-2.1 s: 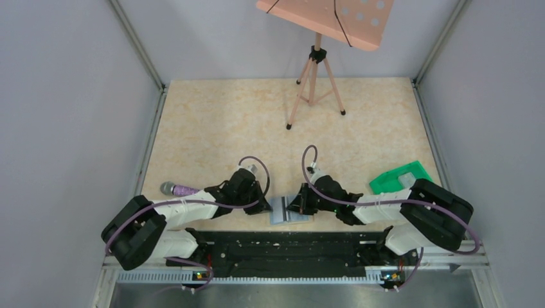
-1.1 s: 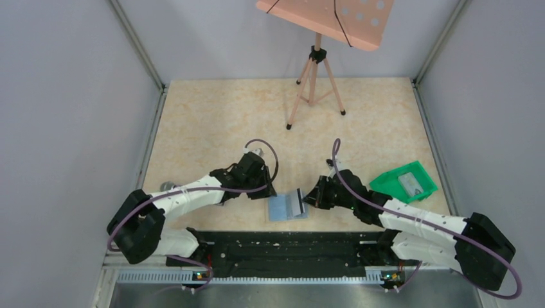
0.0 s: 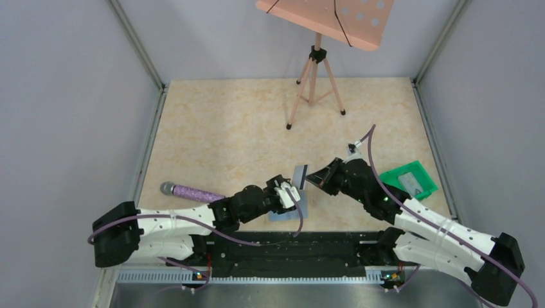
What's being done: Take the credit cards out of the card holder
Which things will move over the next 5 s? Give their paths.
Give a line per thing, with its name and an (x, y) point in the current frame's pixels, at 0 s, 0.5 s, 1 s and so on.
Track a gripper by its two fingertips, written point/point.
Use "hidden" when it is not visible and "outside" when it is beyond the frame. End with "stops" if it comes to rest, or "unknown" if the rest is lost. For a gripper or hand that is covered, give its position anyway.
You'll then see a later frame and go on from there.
silver credit card with black stripe: (300, 177) (300, 181) (298, 181) (292, 180) (294, 182) (291, 180) (293, 181) (296, 179) (319, 159) (367, 157) (407, 182)
robot's left gripper: (290, 180)/(297, 196) (296, 180)/(302, 191) (296, 185)/(296, 185) (289, 180)/(289, 180) (289, 180)/(289, 180) (285, 179)/(285, 179) (286, 180)/(286, 180) (285, 180)/(286, 181) (264, 169)/(286, 176) (248, 161)/(272, 173) (240, 164)/(263, 179)
robot's right gripper: (307, 176)/(307, 176) (307, 179)/(307, 179) (310, 178)/(315, 181) (319, 178)/(326, 175) (305, 189)/(313, 183) (302, 188)/(309, 184) (300, 184)/(303, 181) (304, 182)/(304, 182) (323, 155)/(323, 155) (382, 154)/(382, 154) (412, 166)/(412, 166)

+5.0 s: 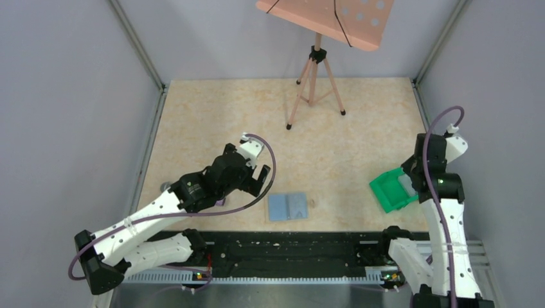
robot's left gripper: (240, 164)/(263, 179) (239, 164)/(262, 179) (238, 164)/(261, 178) (238, 164)/(261, 178) (238, 164)/(261, 178) (237, 163)/(260, 177) (237, 163)/(260, 177) (237, 163)/(260, 177) (236, 163)/(259, 176) (243, 169)/(266, 181) (263, 197)/(280, 198)
robot's right gripper: (413, 166)/(413, 166) (416, 168)/(416, 168) (412, 172)/(412, 172) (414, 174)/(414, 174) (413, 179)/(413, 179) (417, 179)/(417, 179) (419, 182)/(420, 183) (427, 175)/(430, 181) (412, 157)/(416, 162) (343, 163)/(347, 165) (298, 202)/(302, 202)

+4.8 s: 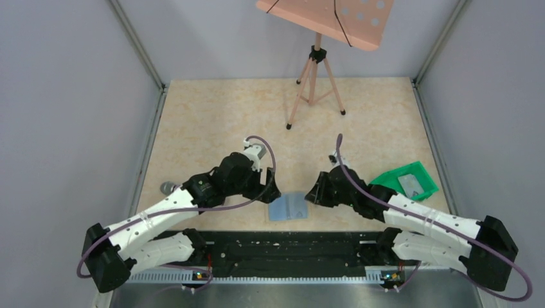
robot's left gripper: (260, 188)/(279, 193) (270, 200)/(283, 200) (279, 204)/(282, 204) (279, 209)/(281, 208) (279, 209)/(281, 209) (280, 210)/(281, 209) (280, 210)/(281, 209) (280, 210)/(282, 210) (278, 206)/(281, 206) (279, 202)/(283, 202) (284, 205)/(287, 204)
robot's right gripper: (306, 196)/(310, 197) (298, 200)/(304, 201) (306, 205)/(312, 205) (302, 203)/(308, 204) (301, 204)/(307, 205) (297, 204)/(304, 205) (295, 203)/(300, 203) (294, 207)/(297, 207) (300, 206)/(300, 206) (307, 206)/(310, 206) (307, 203)/(314, 203)

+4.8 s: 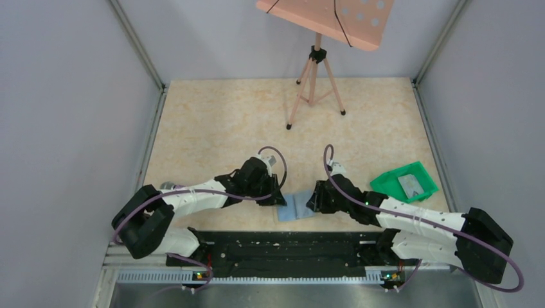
robot's left gripper: (283, 204)/(286, 204) (283, 206)/(286, 206) (283, 209)/(285, 209) (283, 209)/(286, 209) (283, 209)/(286, 209) (283, 210)/(286, 210) (279, 203)/(283, 202) (266, 190)/(272, 189) (272, 198)/(276, 198) (276, 207)/(279, 207) (275, 210)/(278, 210)
robot's right gripper: (308, 204)/(314, 204) (306, 201)/(314, 202) (304, 200)/(312, 201) (305, 202)/(313, 202) (301, 202)/(308, 202) (297, 202)/(303, 202) (291, 201)/(297, 202) (282, 205)/(288, 205) (294, 200)/(304, 200) (302, 201)/(313, 201) (301, 203)/(311, 203)

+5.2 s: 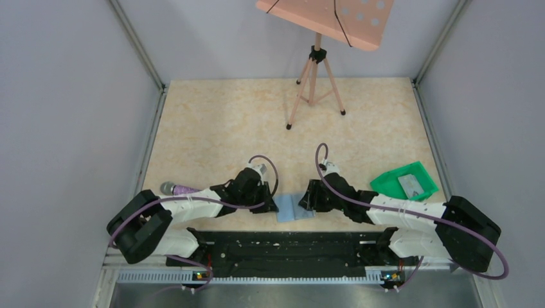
robot's left gripper: (275, 210)/(278, 210) (275, 211)/(278, 210) (275, 211)/(277, 210) (273, 203)/(277, 203) (281, 211)/(284, 211) (283, 211)/(286, 211) (278, 210)/(281, 210) (278, 210)/(281, 210) (278, 210)/(281, 210) (276, 210)/(279, 209) (267, 192)/(271, 191)
robot's right gripper: (300, 203)/(308, 203) (294, 204)/(302, 204) (285, 208)/(292, 208) (290, 203)/(300, 202) (298, 205)/(308, 205) (298, 205)/(309, 204) (301, 203)/(312, 203) (296, 203)/(306, 203) (291, 204)/(301, 205) (286, 203)/(294, 204) (276, 207)/(284, 207)

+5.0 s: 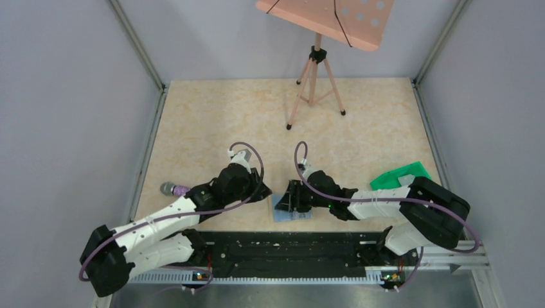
robot's left gripper: (266, 192)/(270, 191) (263, 192)/(267, 191) (276, 203)/(279, 202) (275, 210)/(278, 210) stops
robot's right gripper: (275, 207)/(283, 207) (277, 207)/(287, 206) (291, 200)/(302, 199) (297, 202)/(309, 202) stops

